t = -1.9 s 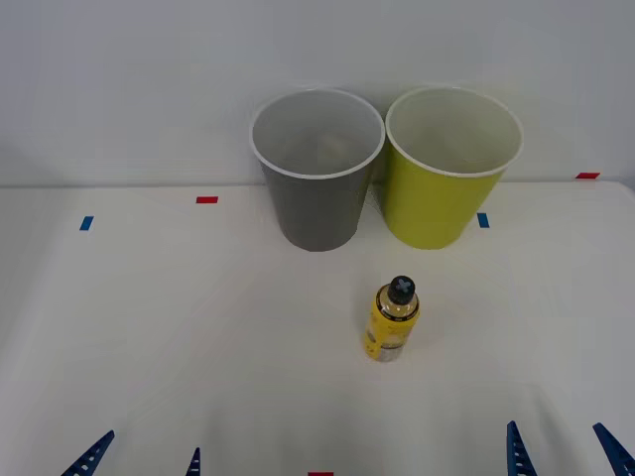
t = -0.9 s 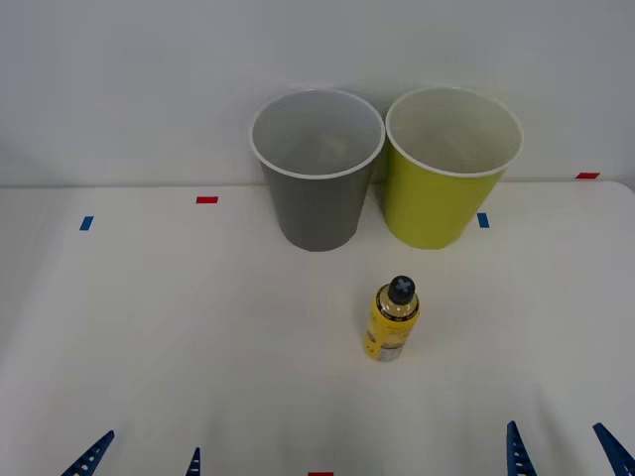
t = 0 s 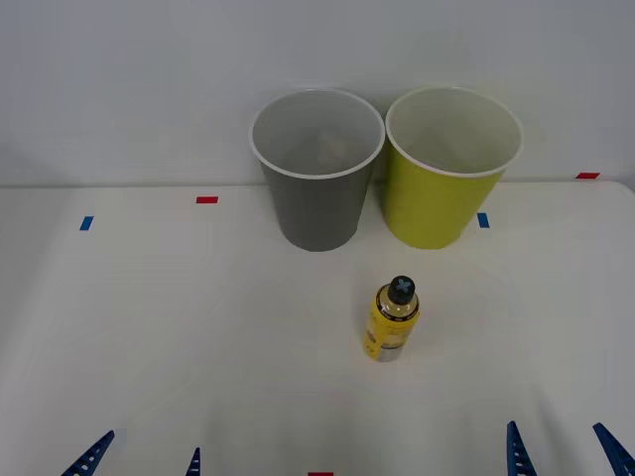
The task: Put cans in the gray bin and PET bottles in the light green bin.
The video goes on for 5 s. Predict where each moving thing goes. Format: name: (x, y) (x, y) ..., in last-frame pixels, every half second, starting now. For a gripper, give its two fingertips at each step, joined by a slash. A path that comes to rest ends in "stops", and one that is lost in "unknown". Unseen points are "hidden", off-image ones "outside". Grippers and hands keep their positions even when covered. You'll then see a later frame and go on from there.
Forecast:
yellow PET bottle with black cap: (392, 320) (392, 320) (392, 320) (392, 320) (392, 320) (392, 320) (393, 321) (398, 324) (400, 309) (416, 257) (445, 193)
robot's right gripper: (516, 426)/(595, 427) (520, 433)/(602, 433) (445, 413)/(517, 390) (387, 370)/(451, 342) (364, 343)/(427, 317) (356, 318)/(419, 292) (360, 305)/(413, 283) (381, 303)/(394, 298) (381, 288)/(394, 283) (396, 231)/(412, 228) (429, 168)/(446, 168)

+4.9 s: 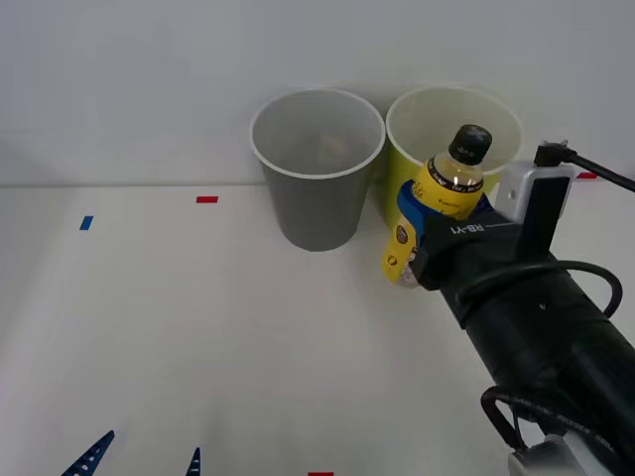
yellow PET bottle with black cap: (437, 207) (469, 155) (496, 93) (520, 46) (513, 40) (503, 46) (463, 109) (439, 166) (437, 181) (429, 183) (423, 182)
robot's right gripper: (418, 181)/(435, 179) (455, 124)/(472, 126) (488, 54)/(505, 57) (514, 3)/(530, 7) (510, 4)/(526, 7) (497, 12)/(512, 15) (476, 9)/(527, 16) outside/(547, 4) (471, 51)/(557, 54) (475, 140)/(558, 142) (484, 156)/(569, 154)

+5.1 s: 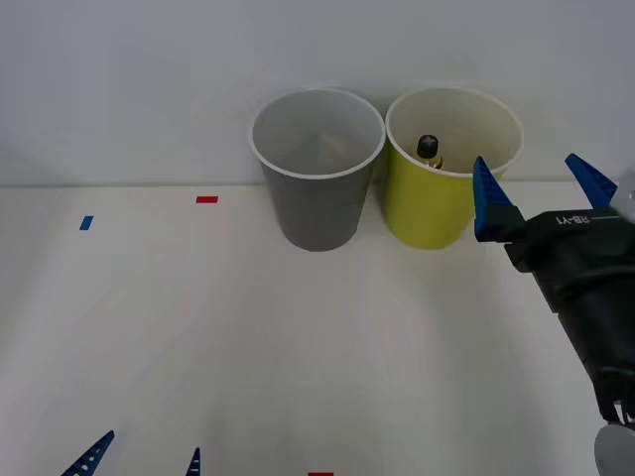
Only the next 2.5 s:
robot's right gripper: (483, 160)/(568, 157) (489, 251)/(569, 248) (515, 344)/(599, 343) (525, 389)/(611, 391) (523, 410)/(609, 412) (526, 414)/(614, 416)

